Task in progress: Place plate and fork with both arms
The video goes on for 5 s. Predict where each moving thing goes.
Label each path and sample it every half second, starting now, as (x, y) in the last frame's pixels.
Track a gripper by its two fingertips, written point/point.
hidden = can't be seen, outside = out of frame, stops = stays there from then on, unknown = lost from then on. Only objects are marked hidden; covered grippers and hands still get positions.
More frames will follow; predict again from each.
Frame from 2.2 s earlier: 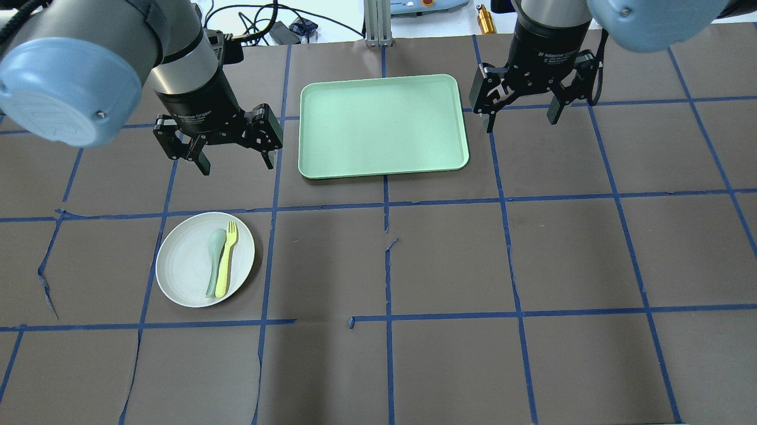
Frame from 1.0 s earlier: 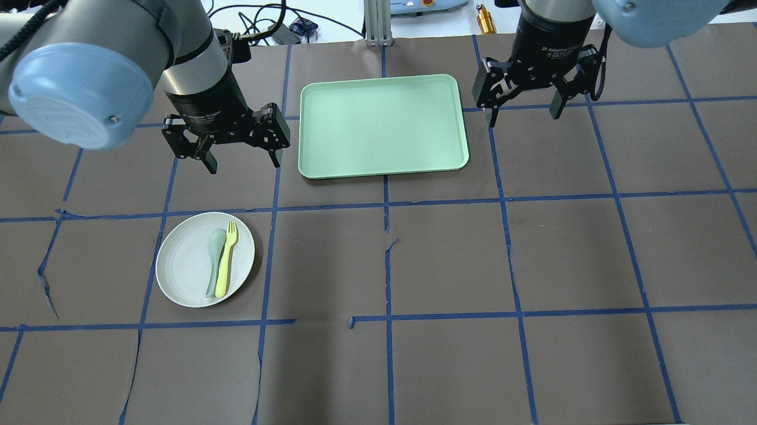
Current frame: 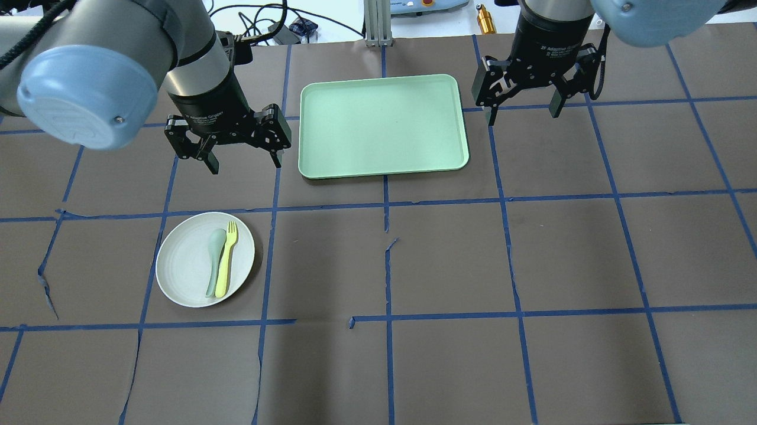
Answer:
white round plate: (205, 259) (205, 259) (205, 259) (205, 259) (205, 259) (205, 259) (199, 259) (194, 253) (209, 213) (252, 171) (312, 148)
yellow plastic fork: (226, 260) (226, 260) (226, 260) (226, 260) (226, 260) (226, 260) (221, 260) (215, 254) (230, 214) (271, 172) (328, 149)
pale green spoon: (215, 260) (215, 260) (215, 260) (215, 260) (215, 260) (215, 260) (209, 260) (203, 255) (217, 217) (258, 177) (316, 155)
robot's left gripper: (220, 170)/(277, 163) (213, 165)/(271, 158) (183, 161)/(240, 152) (124, 186)/(172, 180) (131, 231)/(164, 229) (150, 252)/(175, 251) (158, 262)/(171, 262) (154, 257)/(156, 257) (152, 220)/(154, 220) (227, 155)/(228, 154) (307, 130)/(308, 129)
robot's right gripper: (492, 121)/(550, 114) (491, 123)/(548, 117) (491, 123)/(548, 116) (490, 124)/(547, 117) (490, 130)/(546, 123) (489, 135)/(544, 129) (487, 135)/(542, 129) (487, 135)/(542, 128) (488, 135)/(543, 128) (487, 136)/(543, 130) (486, 145)/(540, 139)

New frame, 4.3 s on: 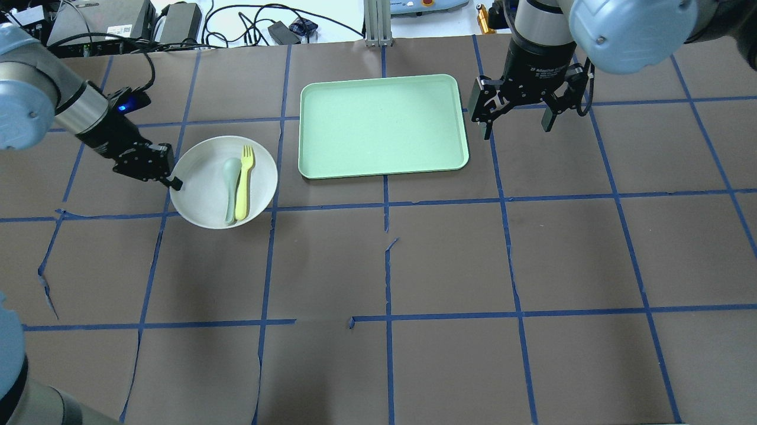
white round plate: (224, 182) (283, 159) (343, 136) (376, 125) (381, 127) stops
yellow plastic fork: (244, 183) (301, 160) (357, 137) (389, 126) (393, 128) stops
pale green spoon: (231, 188) (288, 165) (345, 143) (377, 132) stops
robot's left gripper: (180, 188)/(181, 187) (277, 137)/(278, 136) (322, 131)/(324, 130) (336, 133)/(337, 132) (341, 131)/(343, 130) (313, 119)/(341, 113) (246, 127)/(285, 122) (215, 142)/(255, 138) (215, 150)/(255, 147) stops
robot's right gripper: (488, 135)/(543, 128) (486, 141)/(541, 135) (486, 146)/(540, 140) (485, 147)/(539, 140) (485, 146)/(540, 140) (478, 125)/(530, 119) (449, 94)/(491, 91) (415, 97)/(437, 96) (397, 113)/(417, 113) (391, 123)/(410, 123) (394, 128)/(413, 127)

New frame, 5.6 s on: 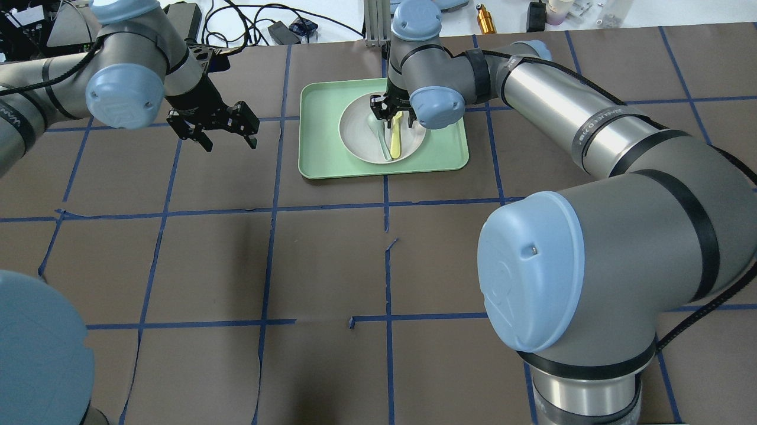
yellow plastic fork: (396, 129) (396, 129) (403, 121) (413, 109) (422, 101) (429, 110) (432, 119) (428, 124) stops
robot's left gripper: (213, 149)/(253, 146) (212, 148)/(253, 145) (211, 149)/(252, 145) (207, 148)/(248, 145) (206, 147)/(247, 144) (209, 148)/(250, 145) (209, 149)/(250, 146) (208, 147)/(249, 144) (207, 144)/(251, 141) (192, 155)/(243, 151) (200, 161)/(254, 155)
robot's right gripper: (391, 123)/(411, 123) (392, 126)/(410, 126) (399, 126)/(404, 126) (402, 112)/(405, 112) (423, 94)/(427, 94) (431, 108)/(434, 108) (432, 116)/(437, 116) (426, 107)/(457, 105) (442, 104)/(485, 100) (468, 119)/(520, 113) (476, 126)/(534, 121)

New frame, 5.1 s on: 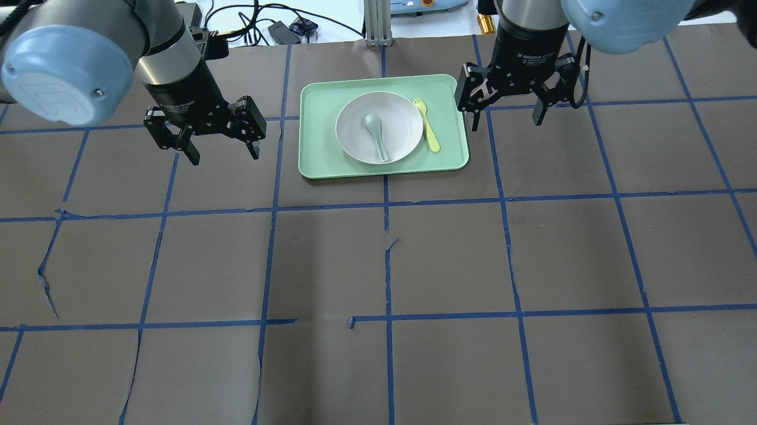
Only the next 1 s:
robot's left gripper: (200, 161)/(255, 155) (182, 168)/(240, 164) (190, 172)/(248, 167)

